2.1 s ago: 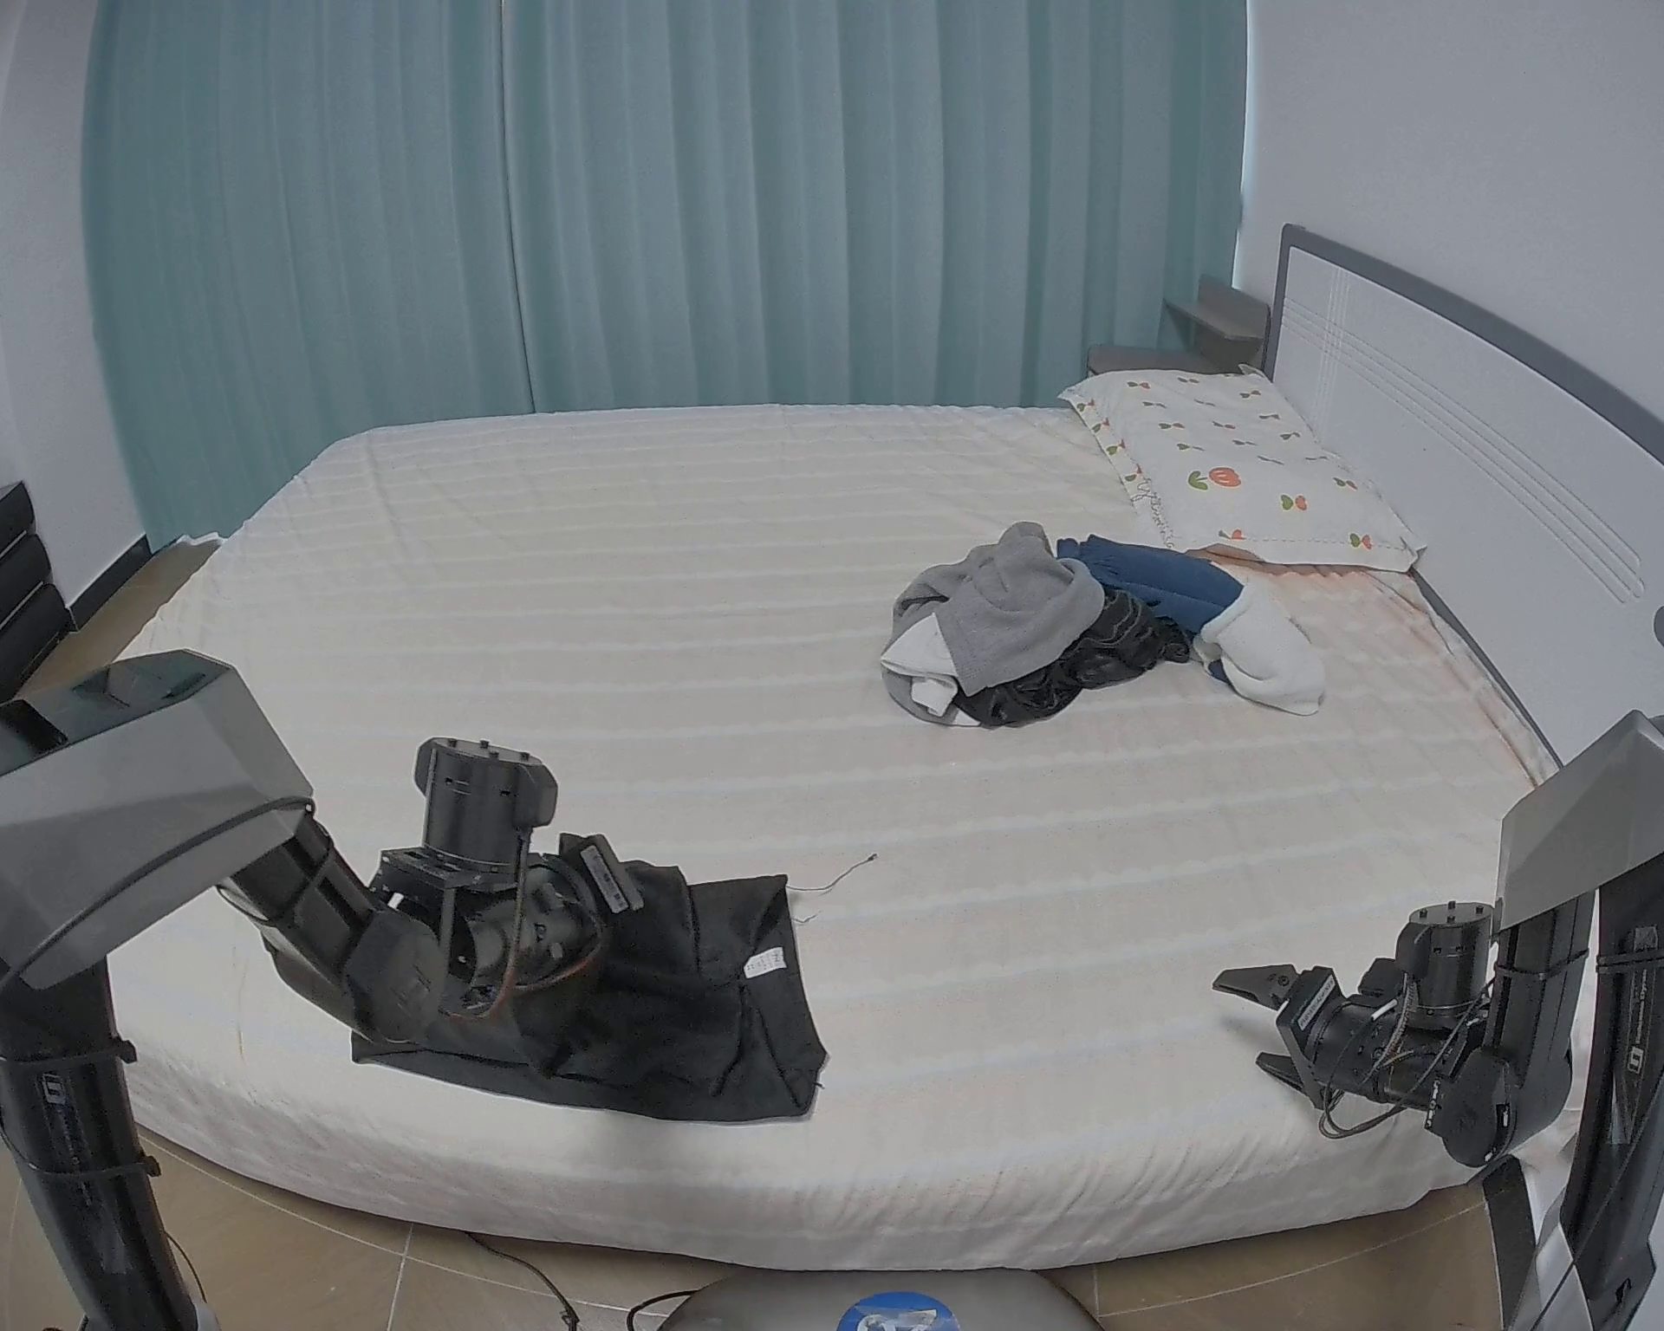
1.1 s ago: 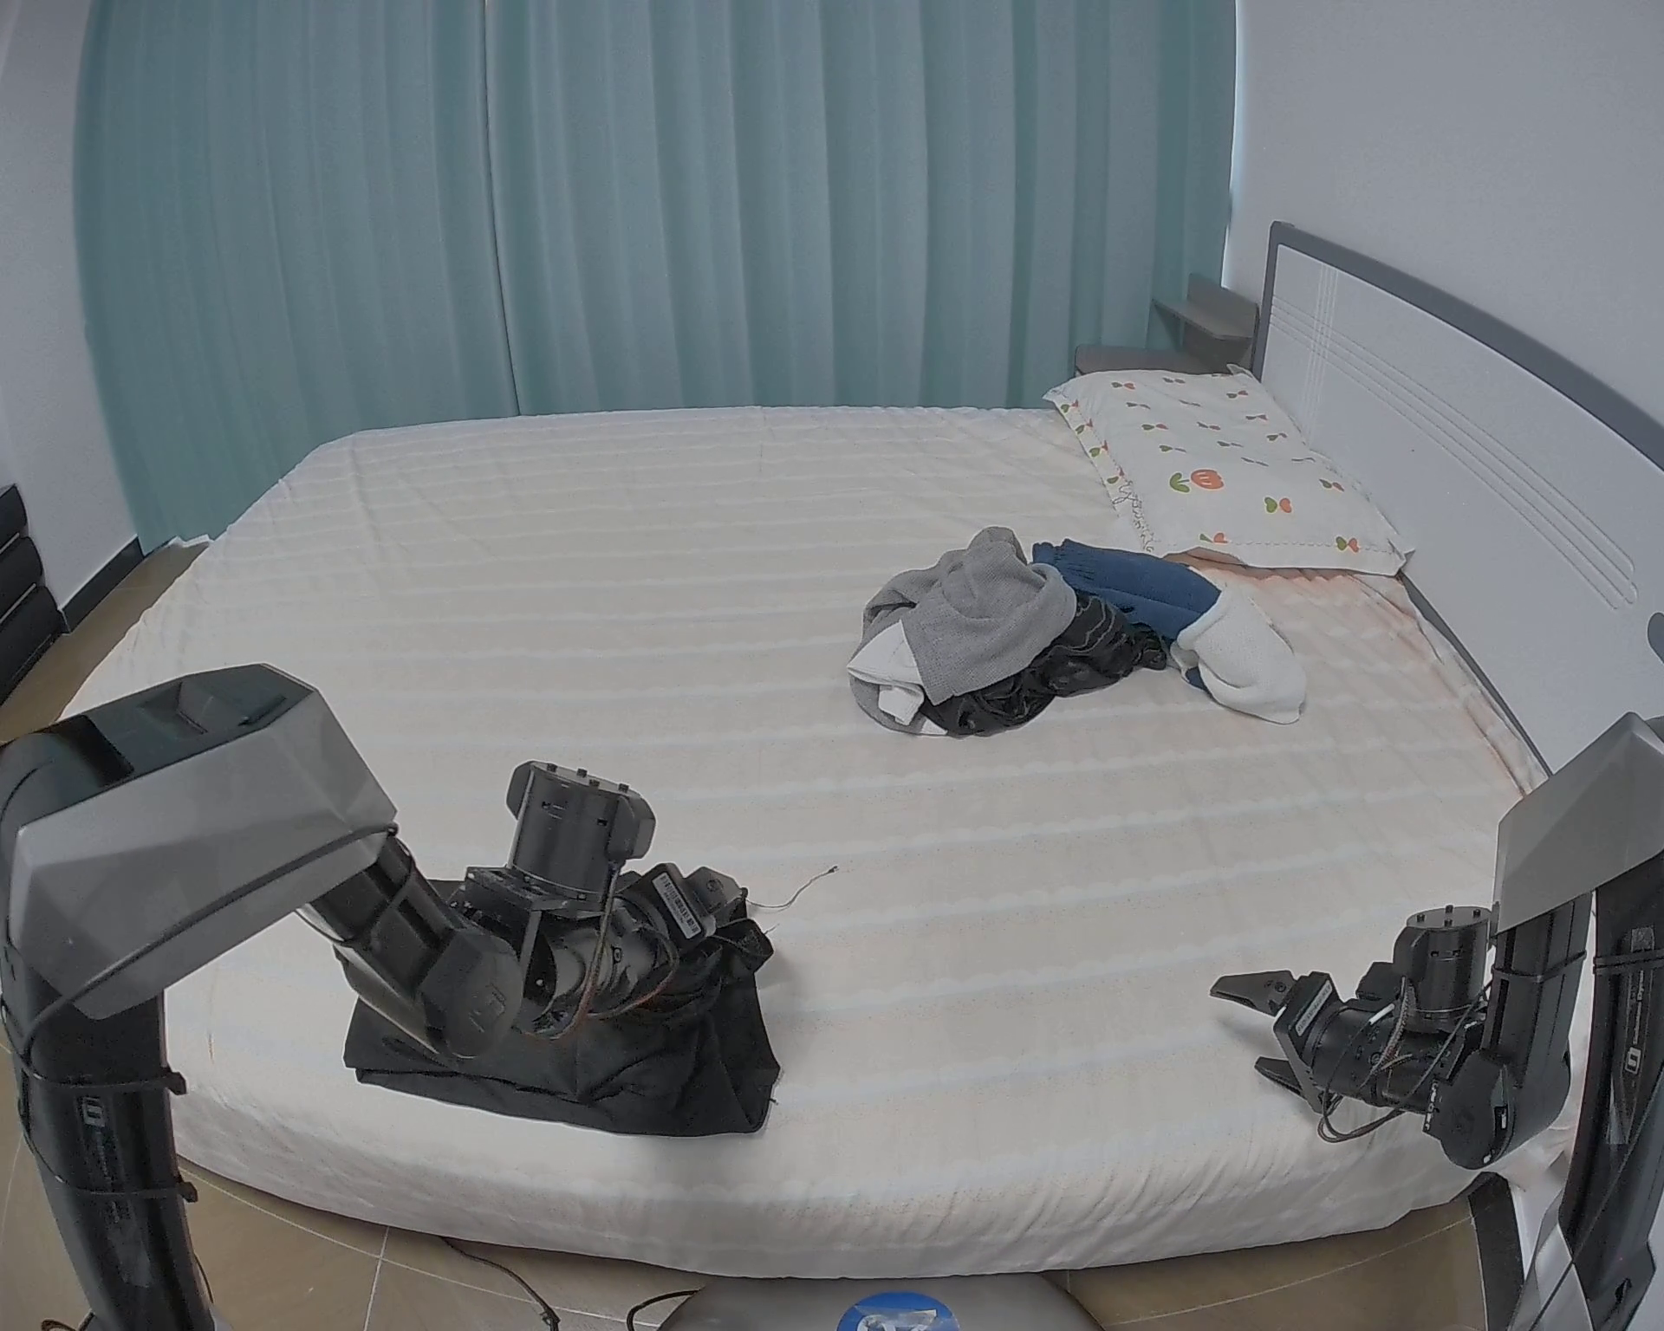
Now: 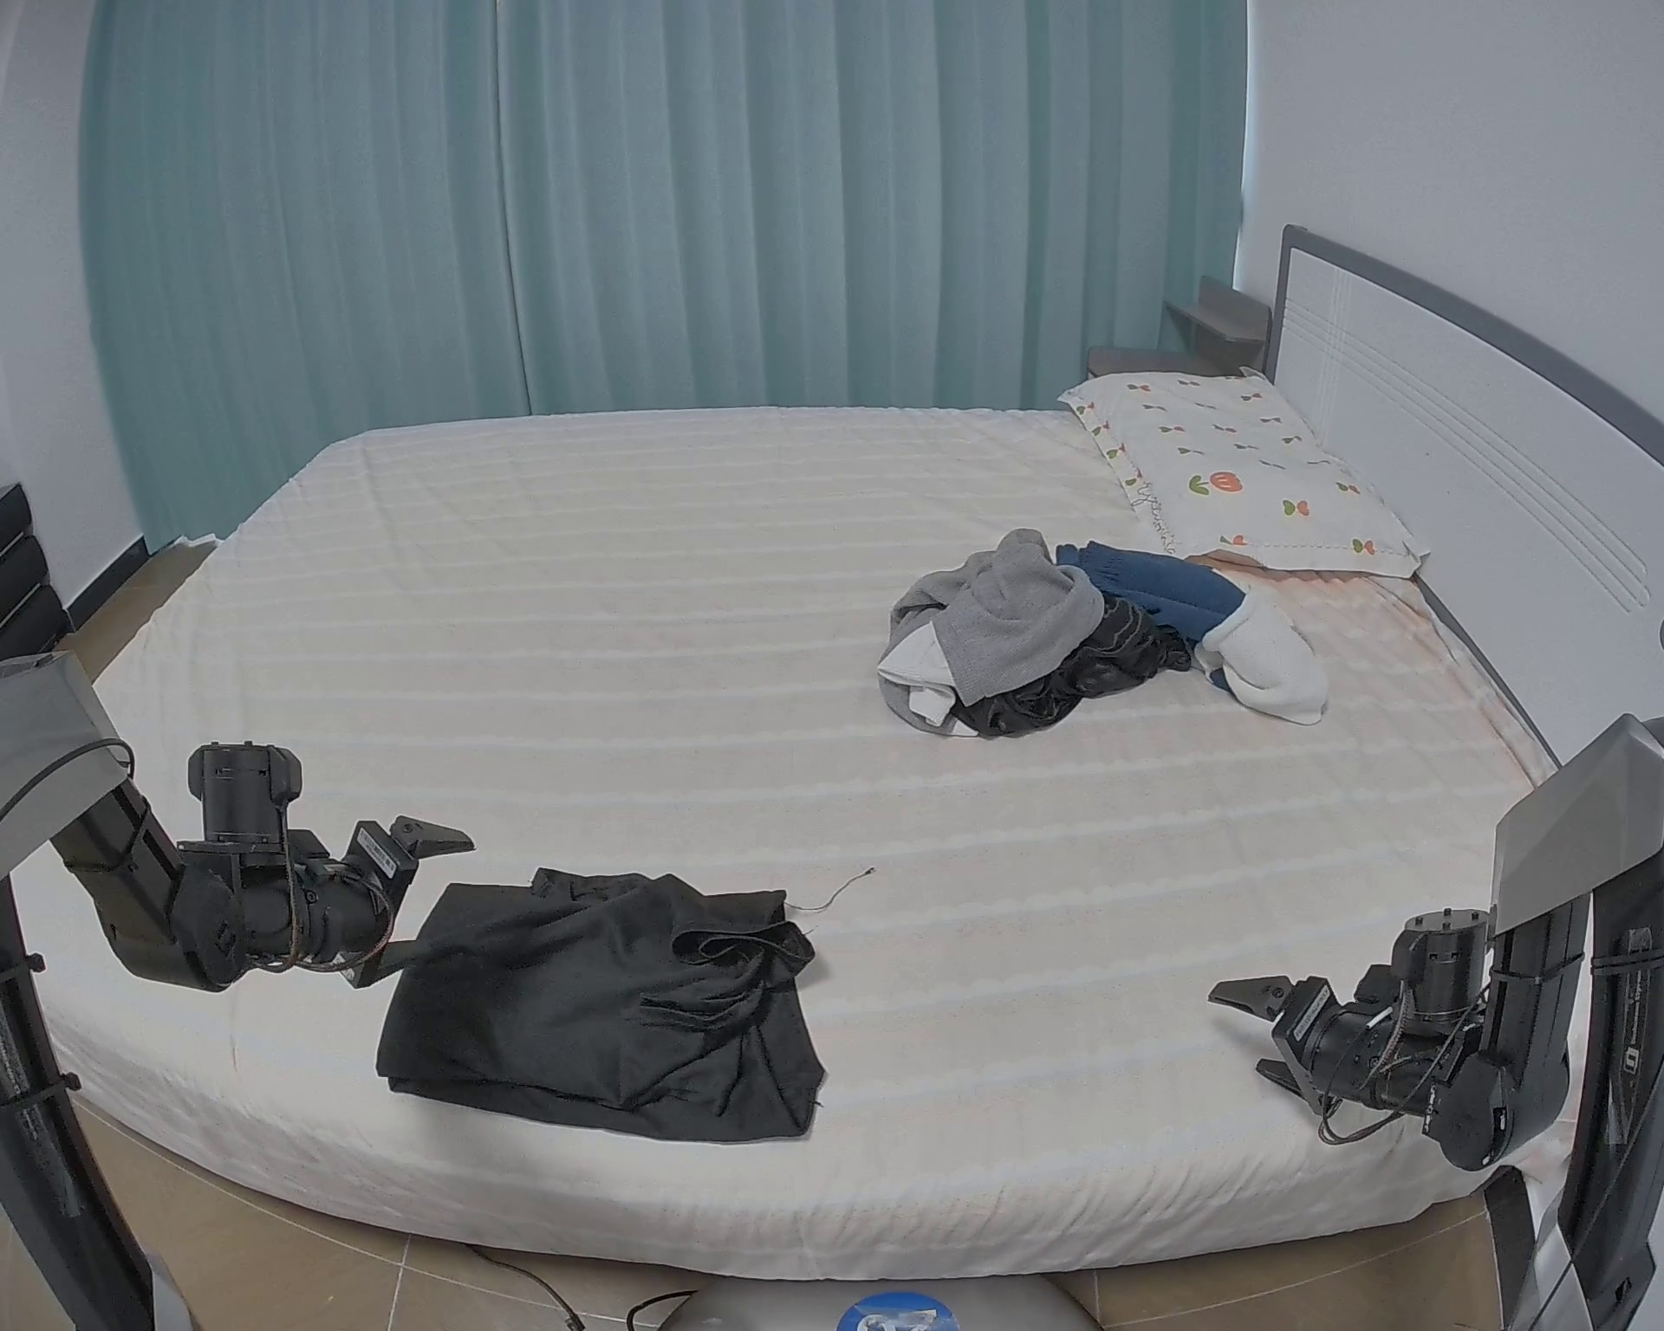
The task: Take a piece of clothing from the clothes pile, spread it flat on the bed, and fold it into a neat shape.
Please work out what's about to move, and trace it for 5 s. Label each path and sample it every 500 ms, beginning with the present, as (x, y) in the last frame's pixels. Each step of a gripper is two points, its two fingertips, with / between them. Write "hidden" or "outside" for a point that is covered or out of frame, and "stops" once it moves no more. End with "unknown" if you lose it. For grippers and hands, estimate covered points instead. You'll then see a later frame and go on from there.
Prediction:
black trousers: (606, 1009) (718, 1014) (842, 1016) (900, 1023) (957, 1029) (957, 1029) (957, 1029) (957, 1032) (957, 1034) (954, 1066) (954, 1066)
robot's right gripper: (1219, 983)/(1262, 1054) (1222, 975)/(1266, 1047) (1153, 964)/(1213, 1028) (1052, 969)/(1152, 1001) (1021, 965)/(1129, 986) (1040, 1013)/(1152, 1023) (1143, 1053)/(1253, 1044) (1179, 1021)/(1283, 1018) (1100, 939)/(1177, 994) (1034, 929)/(1104, 992) (1064, 953)/(1071, 960)

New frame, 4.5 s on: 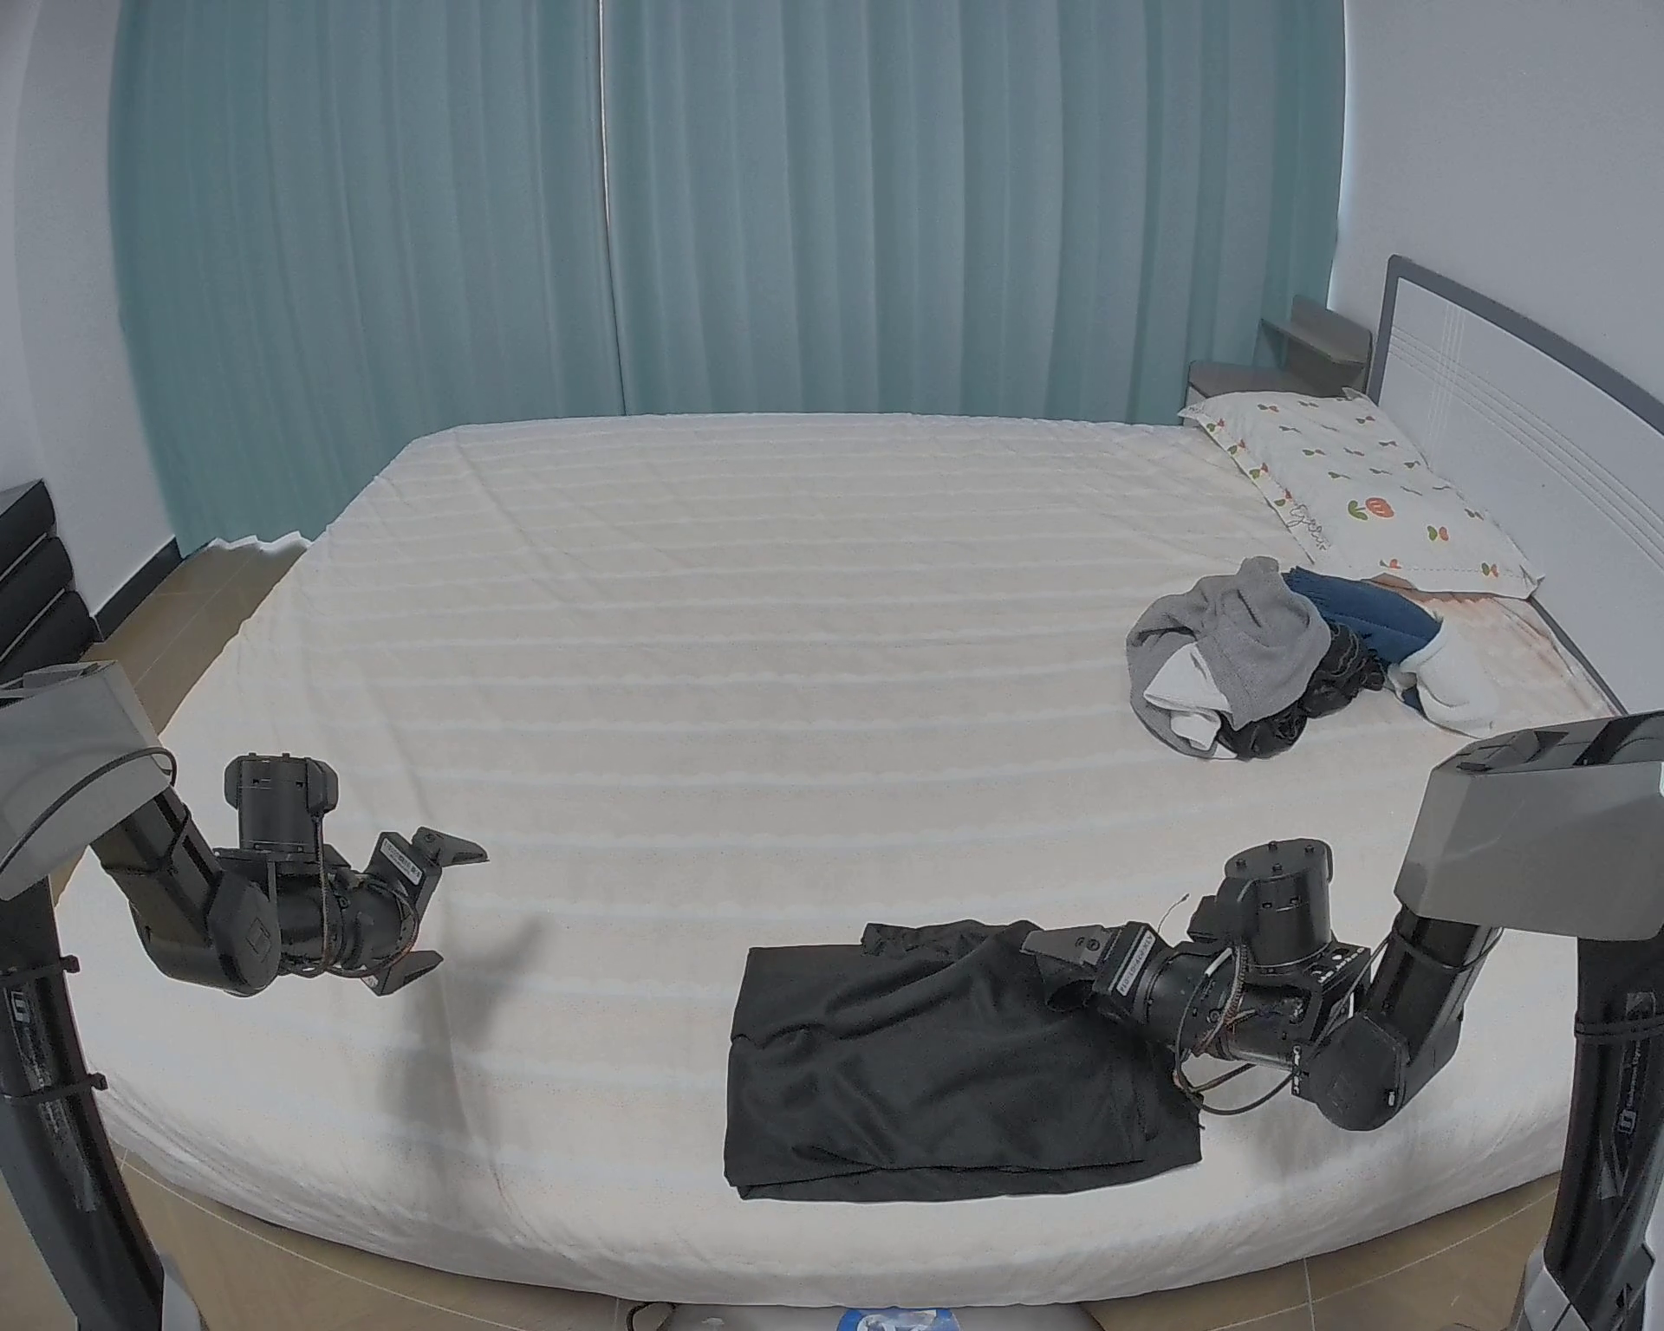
robot's right gripper: (1034, 929)/(1104, 992) (1064, 953)/(1071, 960) (1106, 933)/(1110, 937) (1126, 915)/(1130, 921) (1118, 834)/(1169, 910) (1061, 871)/(1119, 939) (1073, 916)/(1097, 939) (1133, 913)/(1137, 917) (1163, 903)/(1166, 907) (1136, 908)/(1190, 971) (1111, 998)/(1176, 1037)

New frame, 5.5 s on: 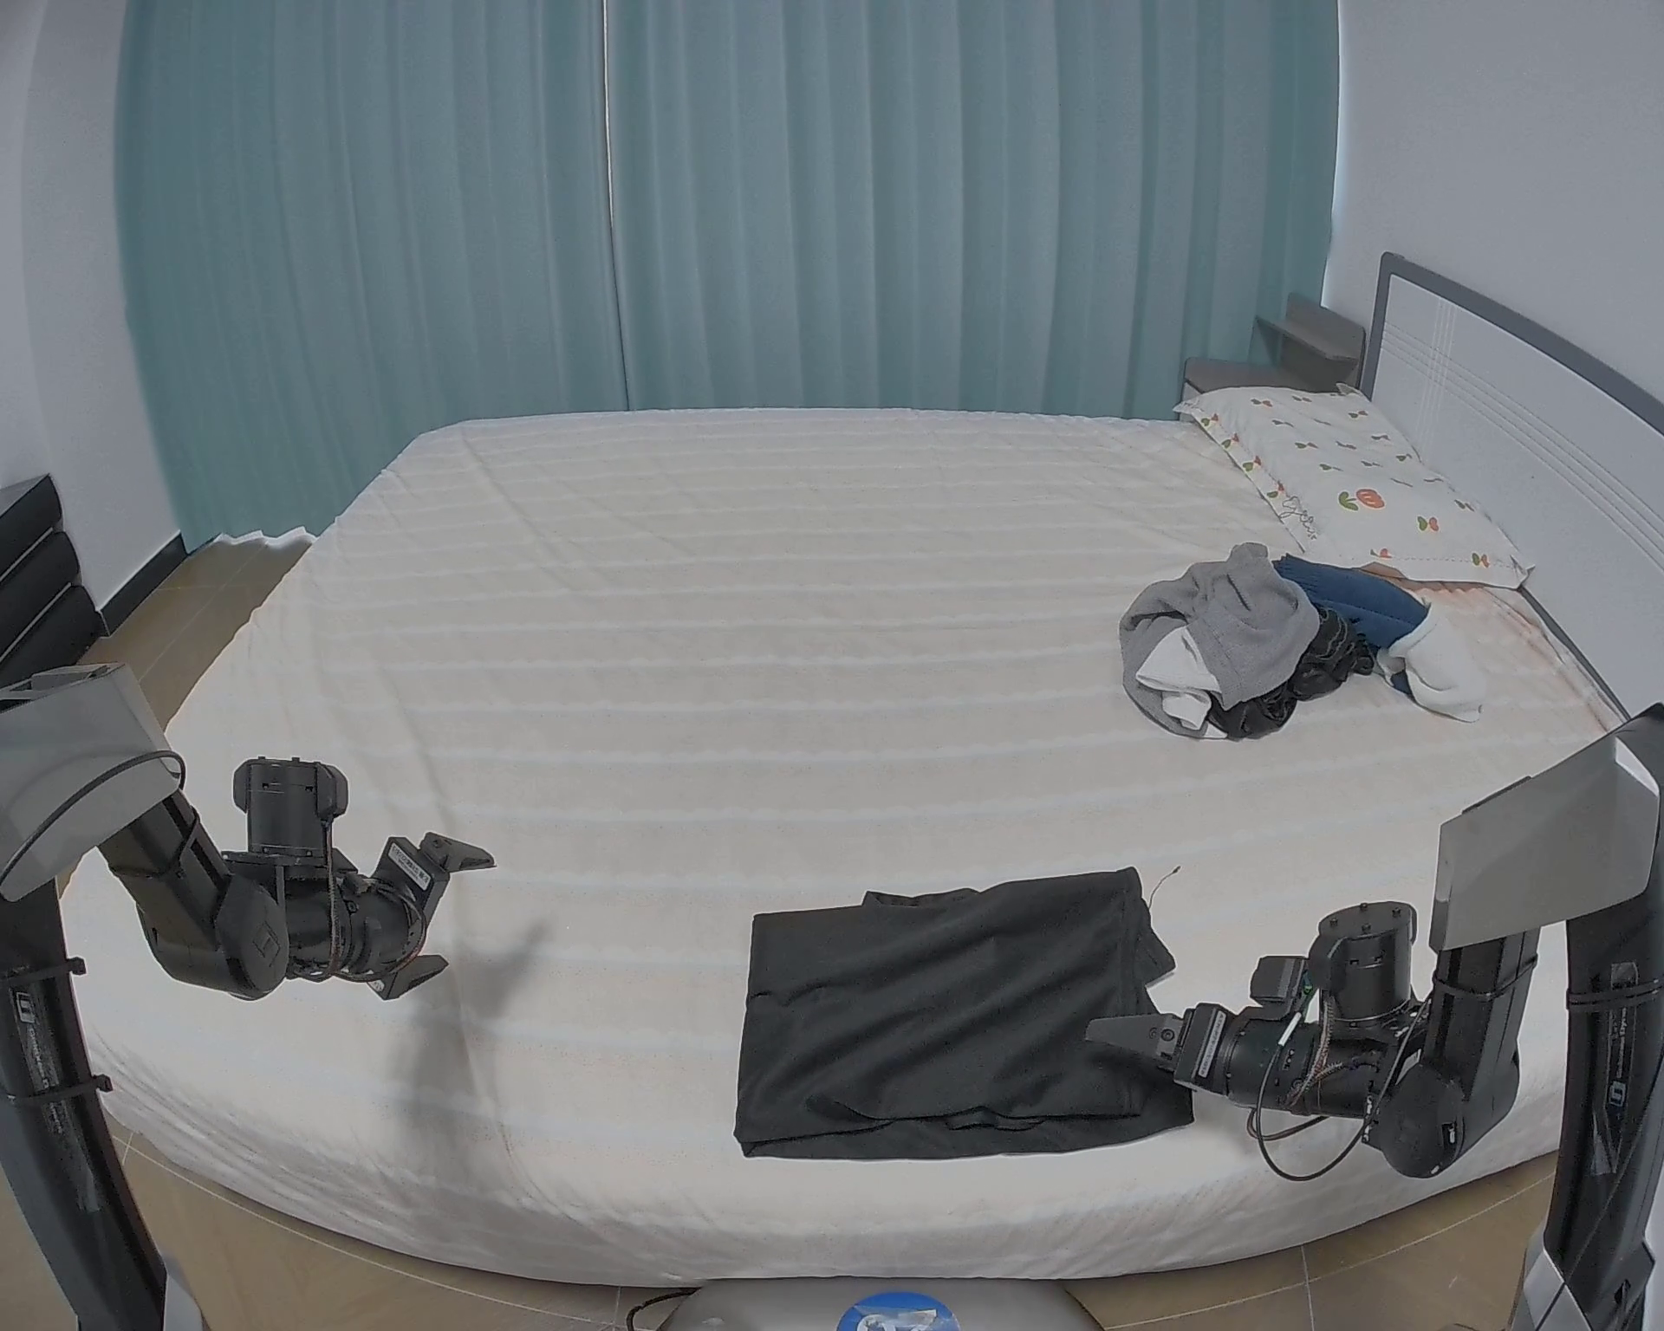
black trousers: (957, 1024) (957, 1024) (959, 1027) (963, 1028) (965, 1035) (966, 1048) (967, 1063) stops
robot's right gripper: (1095, 1015)/(1163, 1047) (1099, 1044)/(1141, 1061) (1149, 1058)/(1153, 1059) (1171, 1078)/(1175, 1079) (1144, 1070)/(1222, 1074) (1142, 912)/(1198, 965) (1122, 867)/(1173, 924) (1136, 911)/(1139, 914) (1155, 898)/(1158, 901) (1166, 902)/(1169, 905) (1148, 872)/(1196, 929)

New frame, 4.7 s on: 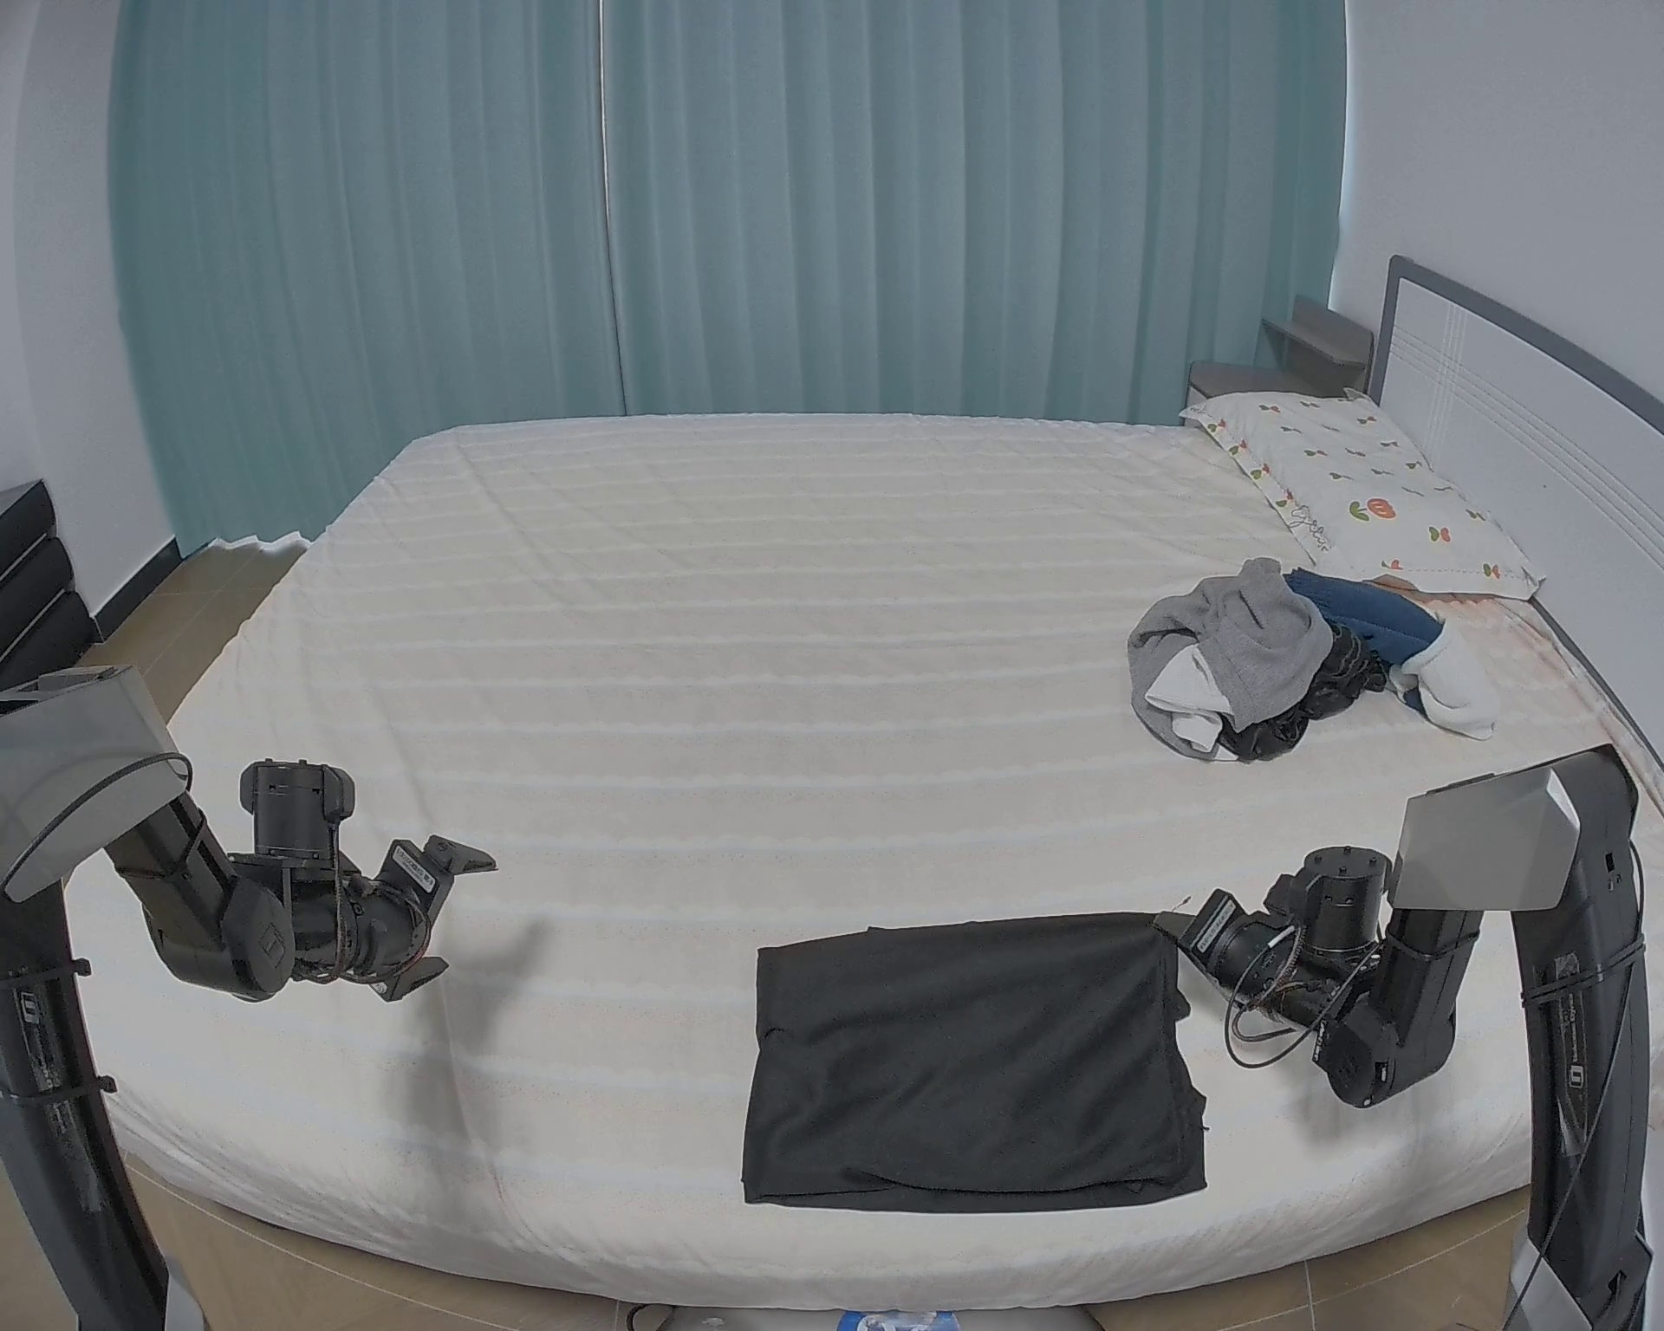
black trousers: (972, 1066) (972, 1062) (966, 1011) (959, 957) (957, 944) stops
robot's left gripper: (444, 959)/(490, 862) (445, 960)/(491, 864) (446, 961)/(493, 865) (447, 960)/(493, 865) (447, 961)/(494, 865) (448, 962)/(494, 866) (447, 962)/(493, 866) (448, 962)/(494, 866) (448, 962)/(494, 866) (448, 954)/(494, 858) (494, 947)/(538, 845)
robot's right gripper: (1165, 905)/(1170, 911) (1149, 896)/(1197, 956) (1156, 964)/(1201, 1006) (1136, 1000)/(1188, 1030) (1118, 968)/(1173, 1000) (1144, 985)/(1148, 987) (1165, 997)/(1169, 999) (1181, 1002)/(1184, 1004) (1154, 984)/(1214, 1012) (1203, 880)/(1236, 949) (1212, 865)/(1238, 939)

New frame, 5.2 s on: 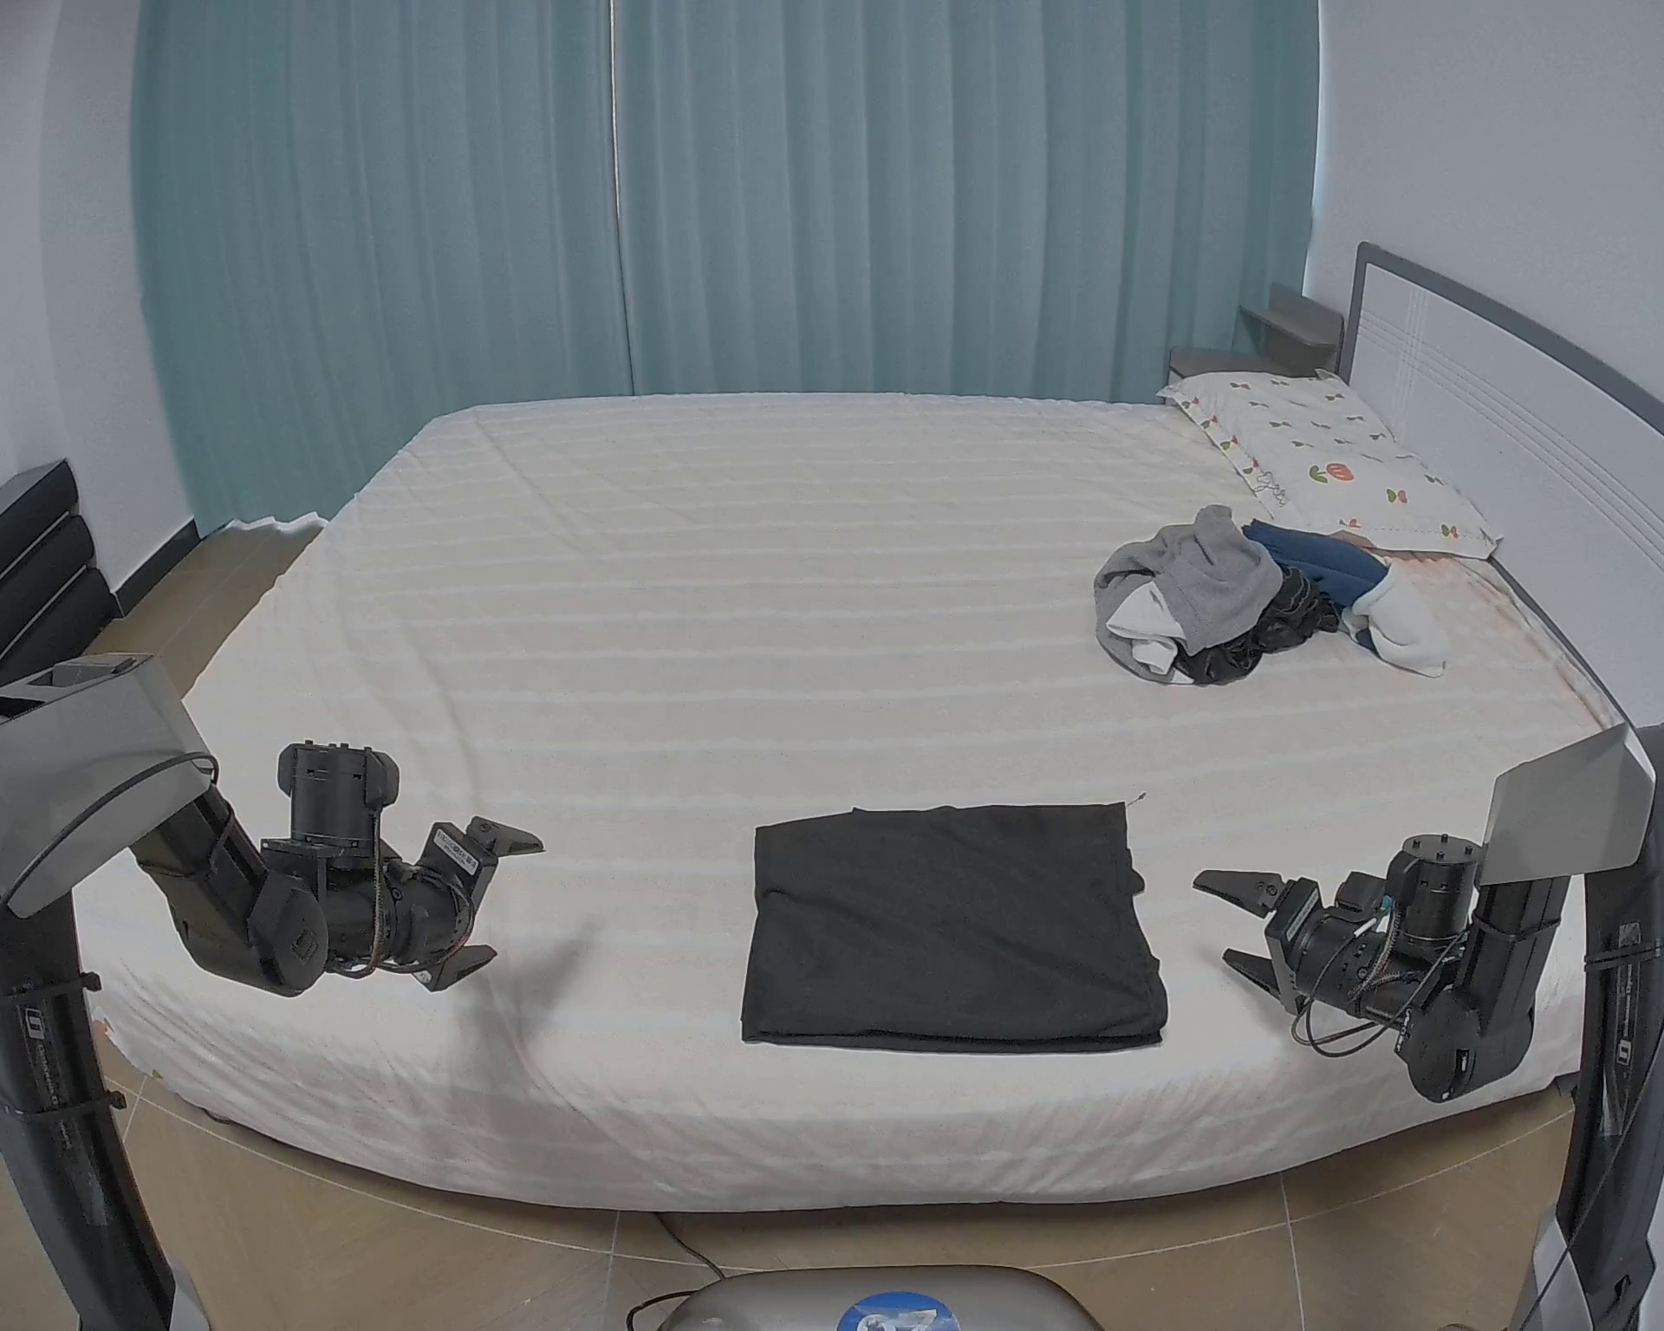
black trousers: (949, 931) (848, 863) (829, 863) (830, 939) (832, 1006) stops
robot's left gripper: (497, 948)/(542, 846) (499, 939)/(543, 837) (497, 939)/(541, 837) (499, 942)/(544, 840) (500, 961)/(554, 866) (535, 955)/(618, 899) (600, 975)/(688, 952) (625, 990)/(710, 955) (656, 970)/(668, 965) (642, 957)/(647, 954) (642, 959)/(648, 957)

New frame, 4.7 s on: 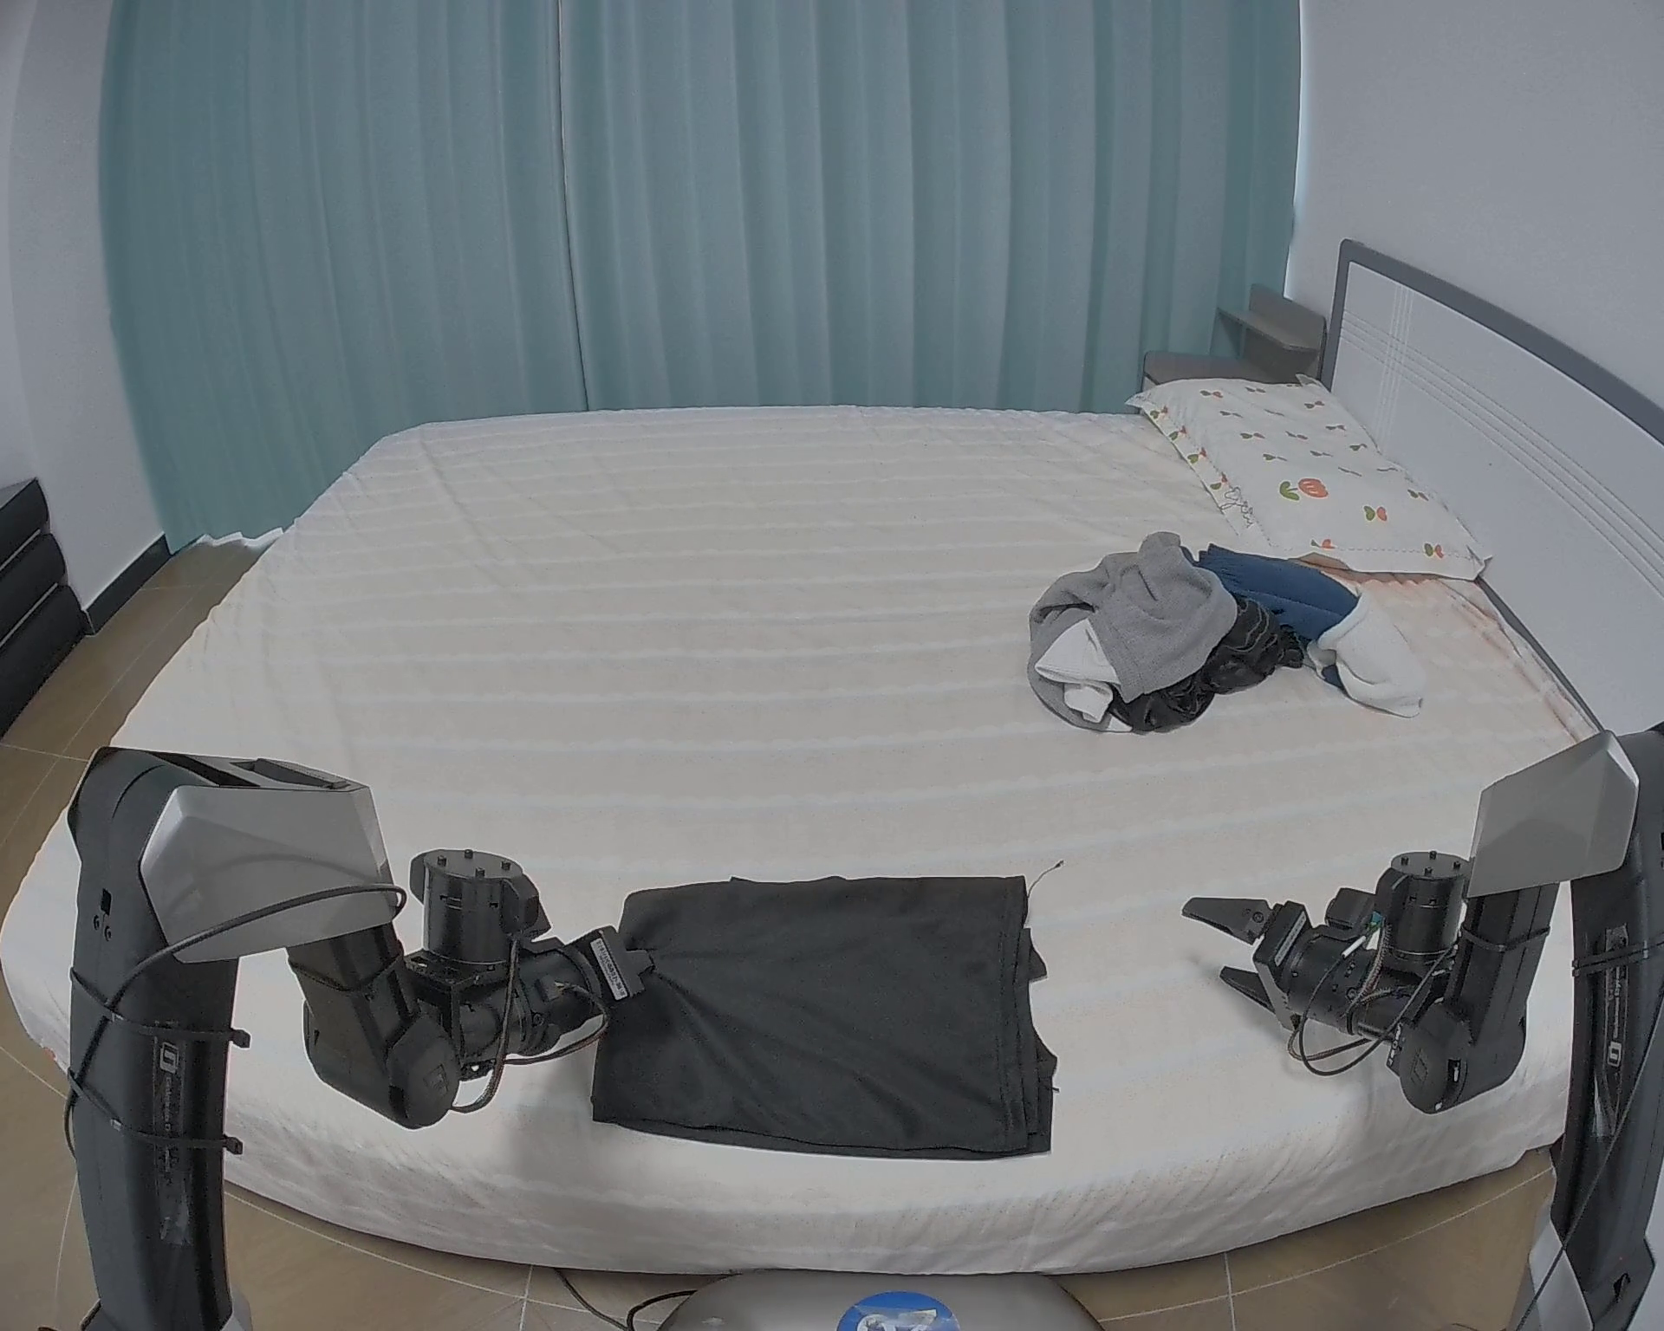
robot's left gripper: (640, 959)/(645, 956) (642, 958)/(648, 955) (637, 957)/(642, 954) (628, 958)/(633, 955) (619, 956)/(625, 953) (616, 955)/(621, 952) (618, 961)/(623, 958) (570, 990)/(653, 941) (493, 942)/(562, 880) (418, 850)/(492, 792) (314, 721)/(415, 679)
robot's right gripper: (1192, 896)/(1227, 961) (1192, 896)/(1227, 961) (1192, 897)/(1227, 962) (1192, 897)/(1227, 962) (1192, 898)/(1227, 962) (1192, 898)/(1227, 962) (1193, 898)/(1227, 962) (1193, 898)/(1227, 963) (1194, 898)/(1231, 963) (1217, 886)/(1269, 943) (1342, 758)/(1409, 801)

